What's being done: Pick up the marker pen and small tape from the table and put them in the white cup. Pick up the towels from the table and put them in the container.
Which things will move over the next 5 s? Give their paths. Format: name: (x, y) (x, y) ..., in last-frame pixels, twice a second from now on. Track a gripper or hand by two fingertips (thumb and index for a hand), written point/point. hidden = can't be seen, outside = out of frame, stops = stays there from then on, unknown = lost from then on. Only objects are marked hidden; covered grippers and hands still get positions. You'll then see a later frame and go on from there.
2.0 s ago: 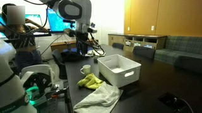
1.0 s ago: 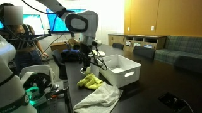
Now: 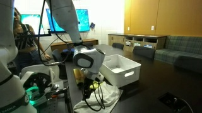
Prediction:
white towel: (99, 99) (99, 99) (100, 99) (100, 99) (102, 99) (101, 94) (98, 81) (99, 63) (105, 57) (110, 51) (114, 47)
hand on the right: (50, 57)/(50, 60) (49, 57)/(50, 60) (49, 58)/(50, 60) (49, 58)/(49, 60) (49, 58)/(49, 61) (48, 59)/(48, 61) stops
gripper: (84, 100)/(81, 90) (86, 107)/(84, 97) (86, 106)/(85, 99) (89, 102)/(89, 101) (91, 97)/(91, 96) (94, 87)/(94, 86) (94, 71)/(93, 70) (97, 49)/(96, 49) (99, 40)/(99, 39) (105, 32)/(104, 32) (112, 31)/(111, 31)

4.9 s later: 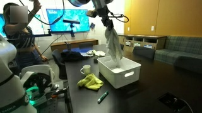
white towel: (114, 46) (116, 49) (116, 52) (117, 70) stops
hand on the left: (35, 1)/(39, 1) (41, 9)/(44, 8) (42, 12)/(45, 12) (27, 8)/(31, 7) outside outside outside outside outside outside outside
gripper: (111, 31)/(110, 31) (114, 35)/(113, 35) (114, 39)/(113, 39) (116, 41)/(111, 41) (114, 53)/(106, 52) (107, 72)/(100, 68) (107, 85)/(99, 79) (105, 92)/(98, 86) (104, 97)/(96, 90) (105, 99)/(97, 92) (109, 101)/(100, 95)

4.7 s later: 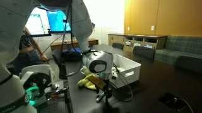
green marker pen: (102, 96) (102, 96) (102, 96) (103, 97) (106, 100) (106, 99) (106, 92) (104, 83) (102, 73) (98, 64) (97, 60)
gripper: (106, 100)/(98, 94) (109, 101)/(100, 96) (110, 101)/(101, 96) (110, 101)/(102, 96) (109, 100)/(106, 98) (108, 101)/(106, 99) (109, 96)/(106, 95) (107, 85)/(105, 85) (104, 76)/(103, 75) (100, 66)/(99, 66) (100, 61)/(99, 61)

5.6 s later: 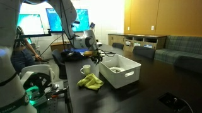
green marker pen: (96, 62) (94, 61) (91, 60) (89, 59) (88, 59) (87, 61) (86, 63) stops
gripper: (99, 64)/(98, 64) (96, 63)/(95, 63) (92, 63)/(91, 63) (90, 61)/(89, 61) (89, 59)/(89, 59) (87, 61)/(87, 61) (87, 62)/(86, 62) (88, 62)/(87, 62) (89, 62)/(88, 62) (89, 59)/(89, 59) (88, 60)/(87, 60)

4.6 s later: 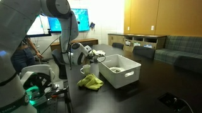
green marker pen: (88, 62) (88, 64) (87, 66) (87, 67) (86, 69) (86, 69) (86, 69) (86, 69) hidden hidden hidden
gripper: (89, 59)/(88, 59) (88, 61)/(87, 61) (88, 63)/(87, 63) (90, 63)/(85, 63) (88, 64)/(81, 64) (88, 68)/(81, 67) (86, 68)/(80, 66) (82, 68)/(77, 64) (85, 70)/(80, 66) (85, 77)/(80, 72) (84, 82)/(80, 77)

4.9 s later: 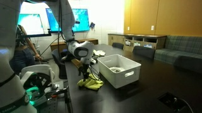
yellow towel: (91, 82) (91, 82) (92, 82) (93, 82) (92, 82) (89, 81) (85, 79) (86, 75) (88, 73) (93, 69) (95, 66)
hand on the right: (41, 58)/(40, 61) (41, 58)/(40, 61) (41, 58)/(40, 61) (41, 58)/(40, 61) (40, 58)/(39, 61) (40, 59)/(39, 62) (40, 59)/(40, 62) (41, 59)/(41, 62) (44, 59)/(43, 62) (47, 59)/(46, 62) (49, 58)/(48, 61)
gripper: (84, 81)/(80, 76) (85, 86)/(80, 80) (88, 90)/(84, 85) (87, 88)/(86, 86) (86, 86)/(85, 85) (83, 81)/(82, 80) (81, 72)/(81, 71) (81, 67)/(81, 66) (85, 64)/(85, 64) (89, 61)/(89, 60) (92, 59)/(92, 58)

